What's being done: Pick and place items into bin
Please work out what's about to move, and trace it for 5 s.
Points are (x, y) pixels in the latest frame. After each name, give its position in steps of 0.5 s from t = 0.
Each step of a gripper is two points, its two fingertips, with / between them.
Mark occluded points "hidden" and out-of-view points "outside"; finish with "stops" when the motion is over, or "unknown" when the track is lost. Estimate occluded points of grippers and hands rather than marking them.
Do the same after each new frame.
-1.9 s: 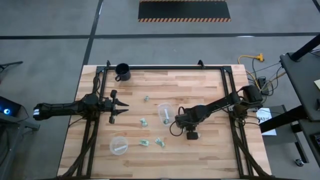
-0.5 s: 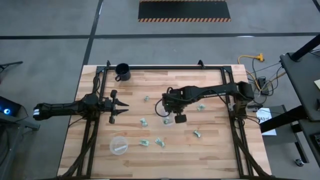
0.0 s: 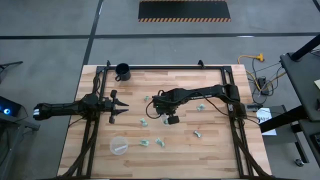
robot's right gripper: (168, 111)/(168, 111) (168, 112)/(168, 111) (169, 114)/(167, 108) (169, 115)/(168, 108) (183, 118)/(183, 111) (186, 126)/(185, 119) (199, 137)/(196, 129) stops

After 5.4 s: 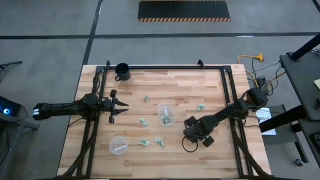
robot's right gripper: (198, 136)/(196, 133) (197, 136)/(197, 136) (195, 133)/(195, 133) (186, 127)/(186, 127) (174, 118)/(174, 118) (166, 110)/(166, 110) (166, 110)/(166, 110) (166, 110)/(165, 109) (165, 110)/(164, 108) stops

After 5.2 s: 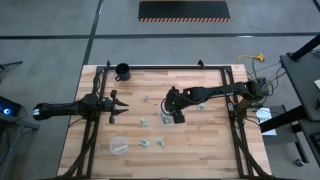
robot's right gripper: (170, 113)/(169, 106) (177, 109)/(177, 103) (184, 109)/(185, 103) (193, 107)/(195, 101) (197, 104)/(201, 100) (200, 107)/(204, 102) (198, 109)/(202, 106) (199, 113)/(203, 109) (196, 111)/(199, 107) stops

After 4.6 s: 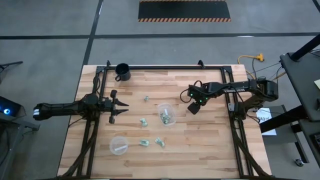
green wrapped candy: (201, 107) (201, 107) hidden hidden hidden hidden (178, 102) (172, 106) (169, 108) (167, 109) (166, 111)
robot's right gripper: (194, 107)/(198, 104) (196, 109)/(200, 106) (197, 108)/(198, 107) (197, 107)/(197, 107) (183, 100)/(183, 100) (172, 99)/(172, 99) (176, 102)/(176, 102) (171, 107)/(171, 107) (168, 108)/(168, 108) (167, 110)/(167, 110) (165, 111)/(165, 110)

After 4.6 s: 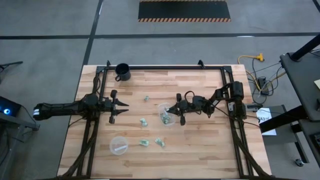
robot's right gripper: (166, 110)/(166, 110) (165, 111)/(165, 110) (165, 114)/(165, 109) (165, 114)/(164, 108) (164, 113)/(164, 108) (171, 107)/(171, 102) (186, 107)/(186, 101) (187, 109)/(187, 103) (190, 110)/(190, 104) (195, 110)/(195, 104) (199, 109)/(199, 104)

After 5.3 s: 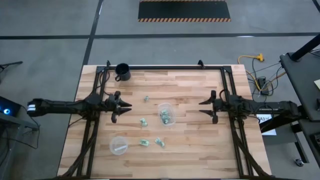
robot's left gripper: (132, 106)/(132, 109) (137, 105)/(136, 108) (145, 107)/(144, 110) (148, 107)/(148, 111) (150, 107)/(150, 111) (152, 111)/(151, 114) (147, 102)/(148, 105) (147, 101)/(148, 104) (146, 93)/(147, 96) (144, 88)/(145, 90) (143, 88)/(145, 91)

